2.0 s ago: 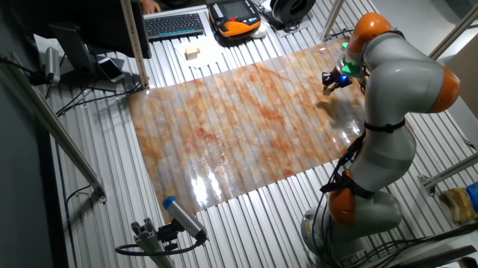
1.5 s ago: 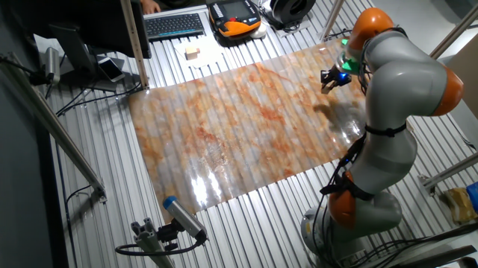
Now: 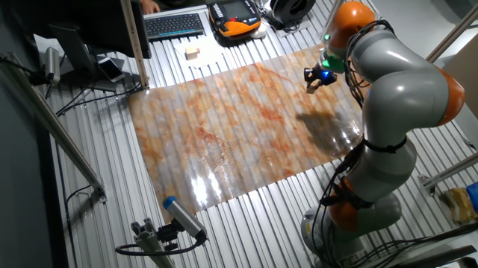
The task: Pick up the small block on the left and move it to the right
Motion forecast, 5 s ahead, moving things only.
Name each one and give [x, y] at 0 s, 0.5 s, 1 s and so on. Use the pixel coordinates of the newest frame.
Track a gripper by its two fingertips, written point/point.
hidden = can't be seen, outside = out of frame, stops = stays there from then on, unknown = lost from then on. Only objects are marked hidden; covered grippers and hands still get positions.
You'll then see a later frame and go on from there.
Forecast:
small wooden block: [311, 89] [311, 90] [311, 90] [311, 90] [311, 89] [309, 89] [306, 88] [303, 88] [297, 85] [290, 85] [285, 86]
gripper: [307, 86]/[314, 87] [307, 86]/[313, 87] [307, 87]/[314, 87] [307, 87]/[313, 87] [307, 87]/[313, 86] [307, 87]/[313, 86] [304, 86]/[310, 86] [300, 85]/[306, 85] [293, 82]/[299, 82] [285, 82]/[292, 82] [280, 83]/[286, 82]

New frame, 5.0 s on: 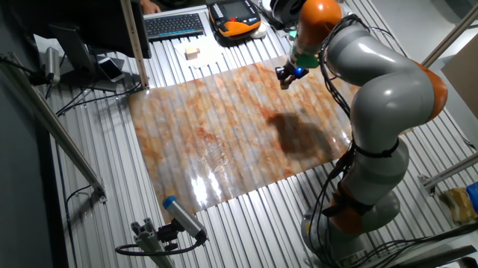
small wooden block: [285, 86] [275, 87] [266, 89] [259, 91] [255, 92] [250, 94] [248, 96] [246, 99] [243, 103] [242, 105] [241, 106]
gripper: [280, 83]/[286, 82] [271, 83]/[278, 84] [261, 85]/[268, 85] [256, 88]/[263, 87] [250, 89]/[257, 89] [246, 91]/[253, 90] [244, 94]/[251, 92] [241, 97]/[248, 96] [239, 101]/[246, 100] stops

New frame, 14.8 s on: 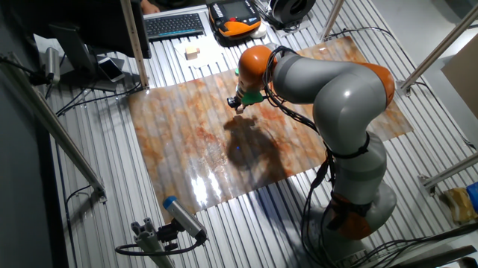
small wooden block: [239, 110] [239, 110] [239, 110] [240, 110] [240, 110] [239, 110] [230, 110] [222, 112] [215, 115] [208, 114] [200, 117]
gripper: [236, 108]/[242, 107] [236, 108]/[242, 107] [236, 108]/[242, 107] [236, 109]/[242, 107] [236, 109]/[242, 106] [236, 109]/[241, 107] [228, 109]/[233, 108] [218, 111]/[224, 109] [212, 113]/[218, 112] [204, 112]/[210, 111] [196, 115]/[203, 114]

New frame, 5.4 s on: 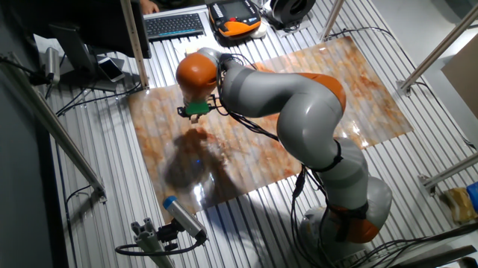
small wooden block: [194, 119] [192, 121] [191, 122] [189, 124] stops
gripper: [191, 117]/[198, 116] [190, 118]/[196, 118] [188, 120]/[195, 119] [185, 121]/[192, 120] [185, 123]/[192, 122] stops

